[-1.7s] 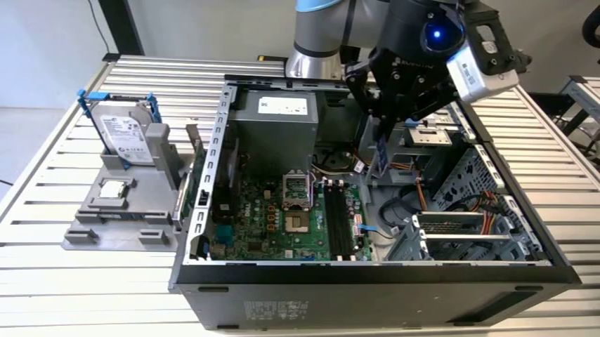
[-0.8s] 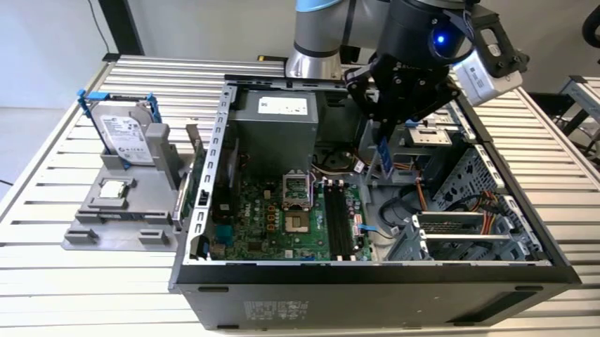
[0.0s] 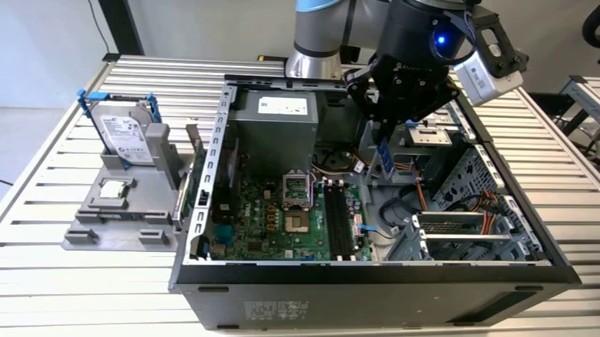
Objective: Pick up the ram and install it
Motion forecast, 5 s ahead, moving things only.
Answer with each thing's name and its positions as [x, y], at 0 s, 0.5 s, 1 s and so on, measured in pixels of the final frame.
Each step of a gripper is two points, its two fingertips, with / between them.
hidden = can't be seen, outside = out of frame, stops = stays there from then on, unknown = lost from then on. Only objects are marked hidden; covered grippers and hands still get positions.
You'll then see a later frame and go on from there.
blue RAM stick: [381, 142] [380, 144] [379, 146] [378, 147] [378, 147] [378, 148] [377, 150] [377, 152] stops
gripper: [380, 139]/[380, 139] [379, 140]/[379, 140] [379, 142]/[379, 142] [378, 144]/[378, 144] [378, 144]/[378, 144] [378, 145]/[378, 145] [377, 147]/[377, 147] [377, 148]/[377, 148] [376, 150]/[376, 150] stops

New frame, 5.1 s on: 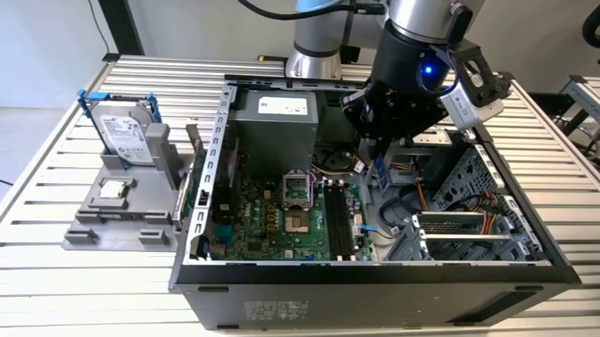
blue RAM stick: [376, 156] [376, 157] [375, 158] [375, 159] [375, 161] [374, 162] [373, 164] [373, 166] [372, 168] stops
gripper: [376, 154]/[376, 154] [376, 155]/[376, 155] [376, 155]/[376, 155] [375, 157]/[375, 157] [375, 158]/[375, 158] [374, 160]/[374, 160] [373, 162]/[373, 162] [373, 165]/[373, 165] stops

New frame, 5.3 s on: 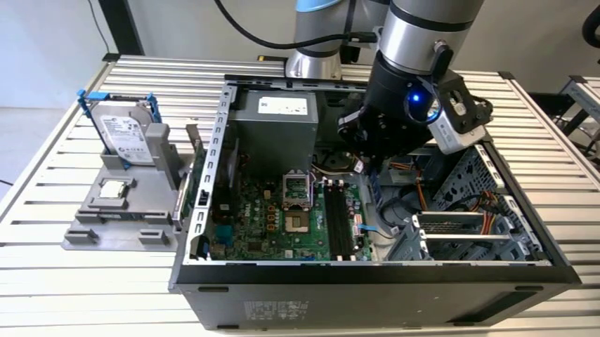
blue RAM stick: [371, 172] [370, 176] [368, 179] [367, 182] [366, 184] [364, 188] [361, 191] [360, 193] stops
gripper: [371, 170]/[371, 170] [369, 174]/[369, 174] [368, 177]/[368, 177] [367, 179]/[367, 179] [366, 182]/[366, 182] [364, 185]/[364, 185] [361, 189]/[361, 189] stops

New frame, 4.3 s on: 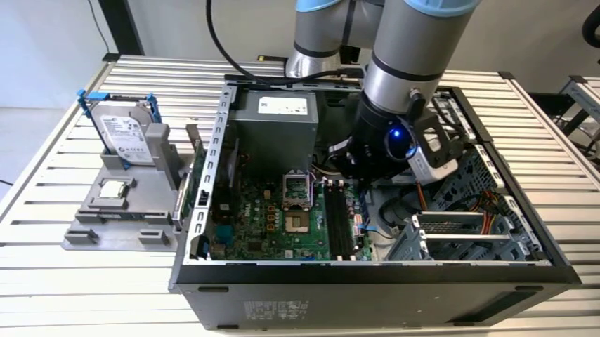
blue RAM stick: [360, 193] [359, 195] [358, 197] [356, 199] [355, 202] [354, 203] [353, 205] [352, 208] [351, 210] stops
gripper: [360, 190]/[360, 190] [359, 191]/[359, 191] [358, 193]/[358, 193] [357, 196]/[357, 196] [356, 198]/[356, 198] [355, 200]/[355, 200] [353, 202]/[353, 202] [352, 206]/[352, 206] [351, 209]/[351, 209] stops

